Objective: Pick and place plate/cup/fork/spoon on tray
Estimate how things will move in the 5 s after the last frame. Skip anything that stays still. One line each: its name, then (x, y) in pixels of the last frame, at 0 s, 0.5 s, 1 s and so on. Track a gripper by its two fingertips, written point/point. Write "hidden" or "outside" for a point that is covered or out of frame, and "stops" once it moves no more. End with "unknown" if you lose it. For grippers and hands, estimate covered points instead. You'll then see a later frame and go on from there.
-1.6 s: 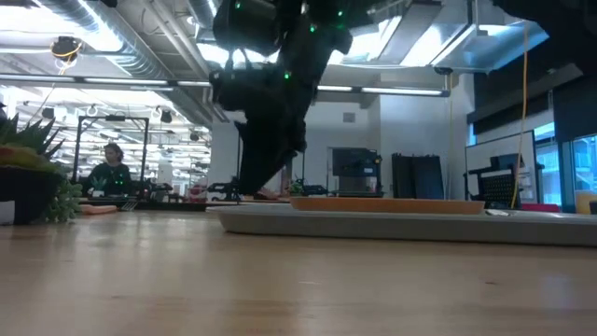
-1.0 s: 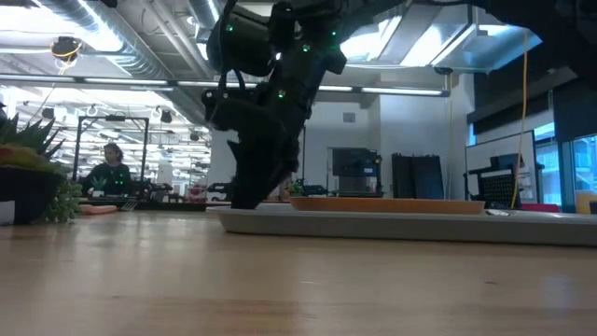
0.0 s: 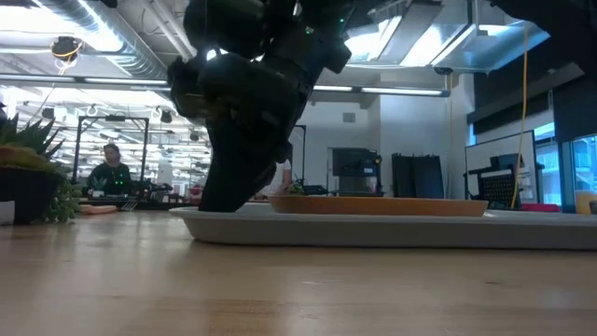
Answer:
grey tray: (401, 227) (401, 227) (401, 227) (401, 227) (401, 227) (401, 227) (410, 227) (420, 227) (389, 228) (362, 230) (358, 230)
orange plate: (378, 206) (378, 206) (378, 206) (378, 206) (378, 206) (378, 206) (387, 206) (396, 206) (362, 206) (334, 205) (330, 205)
metal spoon: (489, 215) (489, 215) (489, 215) (489, 215) (489, 215) (489, 215) (496, 215) (504, 216) (477, 215) (454, 215) (451, 215)
robot's left gripper: (115, 7)/(115, 7) (115, 7)/(115, 7) (114, 7)/(114, 7) (116, 9)/(116, 9) (118, 10)/(118, 10) (122, 9)/(122, 9) (122, 8)/(122, 8) (122, 9)/(122, 9) (122, 9)/(122, 9) (121, 9)/(121, 9) (138, 12)/(138, 12)
robot's right gripper: (202, 225)/(206, 228) (223, 123)/(227, 130) (335, 82)/(334, 87) (462, 74)/(464, 76) outside (579, 189)/(590, 185) (560, 213)/(573, 209) (563, 218)/(576, 214) (546, 226)/(560, 223) (498, 226)/(511, 226) (459, 163)/(469, 163)

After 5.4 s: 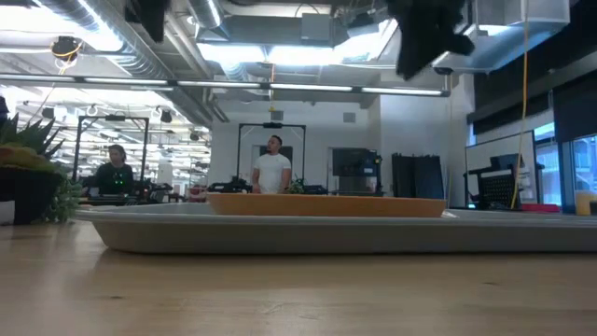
grey tray: (354, 230) (354, 230) (354, 230) (354, 230) (350, 229) (335, 228) (325, 227) stops
orange plate: (326, 205) (326, 205) (326, 205) (326, 205) (322, 205) (306, 205) (295, 204) stops
metal spoon: (449, 215) (449, 215) (449, 215) (448, 215) (445, 214) (433, 213) (425, 213) stops
robot's left gripper: (160, 44)/(160, 44) (184, 137)/(184, 137) (185, 186)/(185, 186) (183, 205)/(183, 205) (184, 215)/(184, 215) (187, 209)/(187, 209) (200, 203)/(200, 203) (200, 206)/(200, 206) (198, 204)/(198, 204) (206, 200)/(206, 200) (208, 185)/(208, 185)
robot's right gripper: (398, 76)/(405, 81) (383, 22)/(387, 30) stops

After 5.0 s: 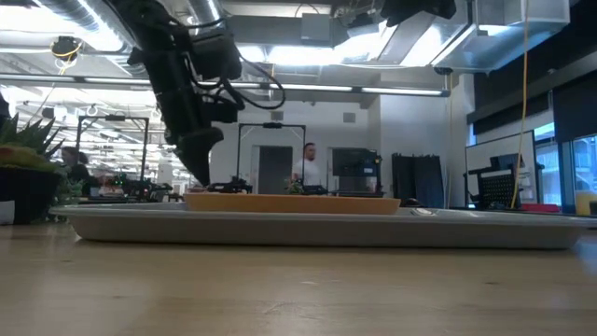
robot's left gripper: (207, 186)/(207, 186) (203, 212)/(203, 212) (207, 216)/(207, 216) (209, 164)/(209, 164) (155, 137)/(155, 137) (136, 147)/(136, 147) (119, 153)/(123, 153) (111, 167)/(120, 168) (161, 137)/(168, 136) (130, 130)/(138, 130) (126, 132)/(134, 132)

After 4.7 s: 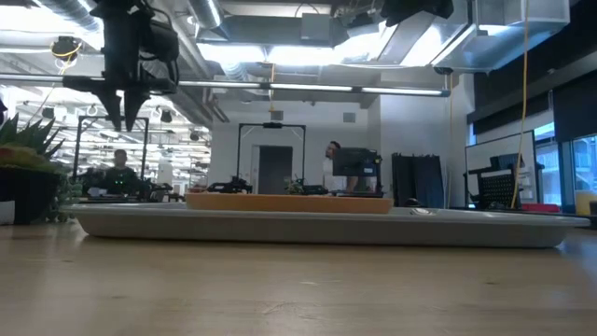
robot's left gripper: (121, 131)/(129, 131) (140, 132)/(147, 131) (185, 147)/(191, 145) (164, 163)/(170, 164) (149, 172)/(156, 174) (147, 172)/(155, 174) (137, 170)/(144, 172) (134, 170)/(140, 171) (126, 166)/(131, 167) (125, 171)/(129, 170) (139, 175)/(143, 174)

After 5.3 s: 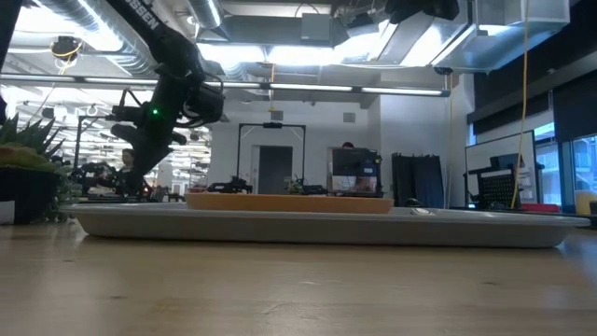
robot's left gripper: (133, 173)/(138, 173) (134, 177)/(138, 176) (134, 167)/(139, 166) (140, 185)/(145, 185) (123, 190)/(128, 190) (131, 194)/(136, 194) (196, 172)/(202, 174) (247, 151)/(249, 154) (251, 149)/(252, 153) (220, 111)/(217, 112) (107, 27)/(101, 16)

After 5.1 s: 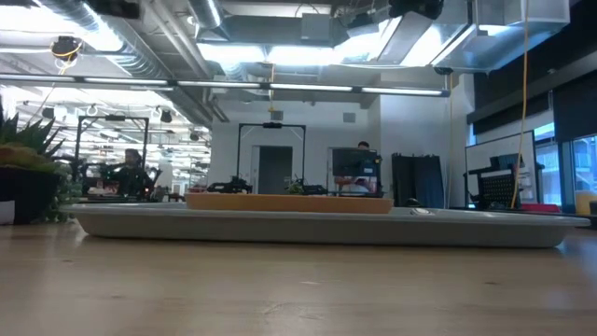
green textured cup: hidden hidden hidden hidden hidden hidden hidden hidden (143, 19) (183, 84) (216, 142)
robot's left gripper: outside outside outside outside outside outside outside outside outside (195, 63)/(195, 62) (213, 116)/(213, 116)

